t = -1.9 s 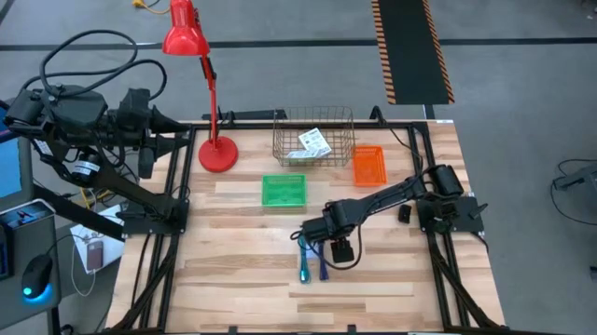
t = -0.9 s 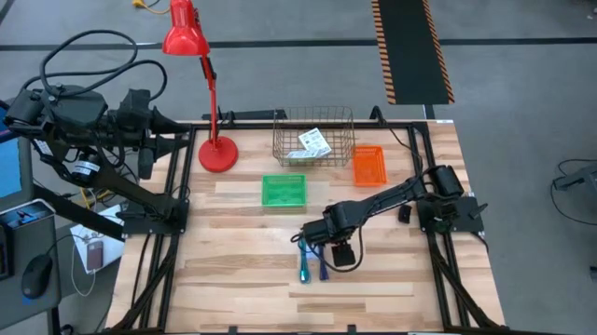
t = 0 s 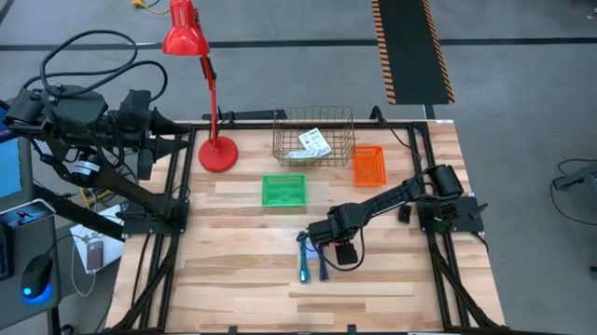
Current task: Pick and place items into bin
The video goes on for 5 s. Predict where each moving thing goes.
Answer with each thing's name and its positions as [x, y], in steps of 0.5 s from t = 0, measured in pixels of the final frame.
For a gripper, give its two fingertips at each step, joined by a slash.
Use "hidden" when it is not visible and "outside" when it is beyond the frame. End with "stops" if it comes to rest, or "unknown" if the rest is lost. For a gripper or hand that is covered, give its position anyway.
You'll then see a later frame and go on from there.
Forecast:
pink block: [338, 244] hidden hidden hidden hidden hidden hidden hidden [372, 160] stops
robot's left gripper: [191, 132]/[192, 142] [191, 132]/[192, 142] [191, 132]/[192, 142] [191, 132]/[192, 142] [191, 132]/[192, 142] [191, 132]/[192, 142] [191, 132]/[192, 142] [191, 132]/[192, 142] [191, 132]/[192, 143] [194, 133]/[195, 143] [211, 139]/[213, 150]
robot's right gripper: [342, 246]/[340, 233] [340, 246]/[338, 234] [351, 240]/[350, 232] [365, 211]/[365, 203] [367, 181]/[369, 173] [369, 167]/[372, 158] [366, 167]/[370, 157] [358, 178]/[363, 168] [333, 213]/[335, 201] [317, 237]/[317, 226] [314, 252]/[313, 238]

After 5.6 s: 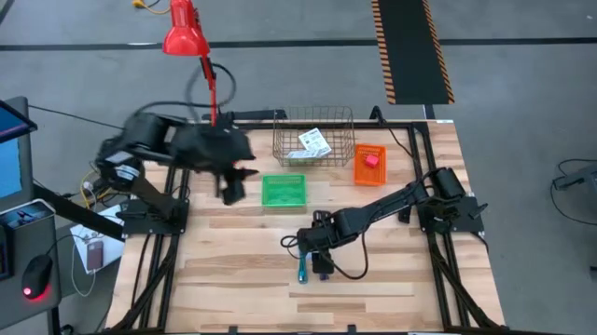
robot's left gripper: [255, 159]/[257, 170] [293, 188]/[294, 198] [278, 170]/[280, 179] [224, 142]/[225, 151] [210, 134]/[212, 144] stops
robot's right gripper: [313, 254]/[314, 239] [311, 250]/[312, 234] [314, 253]/[314, 238] [314, 254]/[314, 238] [314, 254]/[314, 239] [312, 257]/[312, 242] [312, 258]/[311, 244] [312, 251]/[312, 240] [341, 207]/[342, 197] [346, 190]/[349, 180] [363, 183]/[366, 174]

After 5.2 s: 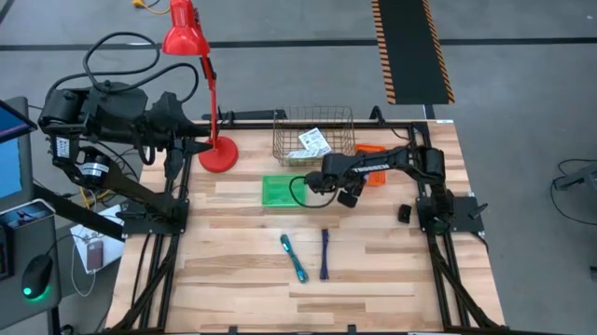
robot's left gripper: [212, 135]/[213, 145] [212, 135]/[213, 145] [212, 135]/[213, 145] [212, 135]/[213, 145] [212, 135]/[213, 145] [212, 135]/[213, 145] [244, 164]/[243, 175] [257, 197]/[259, 209] [251, 217]/[247, 228] [251, 225]/[247, 235] [269, 238]/[265, 247]
robot's right gripper: [364, 183]/[368, 174] [367, 170]/[372, 161] [379, 168]/[384, 159] [375, 171]/[381, 159] [378, 175]/[384, 163] [371, 191]/[375, 177] [358, 224]/[360, 207] [364, 238]/[367, 221] [350, 254]/[353, 237] stops

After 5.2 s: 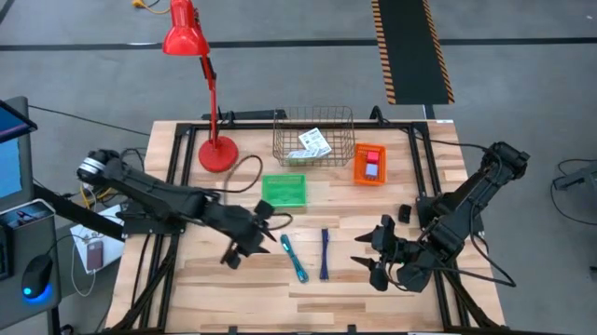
teal pen: [294, 259] [294, 259] [294, 259] [294, 259] [294, 259] [294, 259] [294, 259] [291, 244] hidden hidden hidden
robot's left gripper: [277, 241]/[271, 250] [286, 244]/[280, 251] [292, 249]/[286, 254] [297, 255]/[290, 260] [299, 255]/[291, 260] [298, 251]/[290, 257] [296, 254]/[289, 260] [291, 242]/[291, 242] [286, 219]/[286, 219] [275, 184]/[275, 184] [272, 169]/[272, 170]

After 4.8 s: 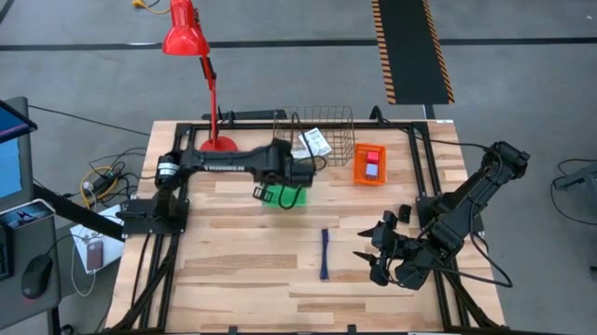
robot's left gripper: [272, 168]/[272, 169] [273, 175]/[273, 175] [276, 175]/[275, 179] [280, 183]/[278, 187] [276, 223]/[273, 227] [264, 214]/[262, 219] [230, 191]/[228, 197] [224, 193]/[222, 198] [223, 200]/[221, 206] stops
robot's right gripper: [354, 252]/[358, 235] [354, 252]/[358, 235] [354, 252]/[358, 235] [354, 252]/[358, 235] [345, 254]/[351, 239] [316, 251]/[324, 239] [303, 253]/[311, 245] [319, 249]/[330, 244] [316, 257]/[328, 253] [317, 238]/[318, 238] [289, 196]/[289, 196]

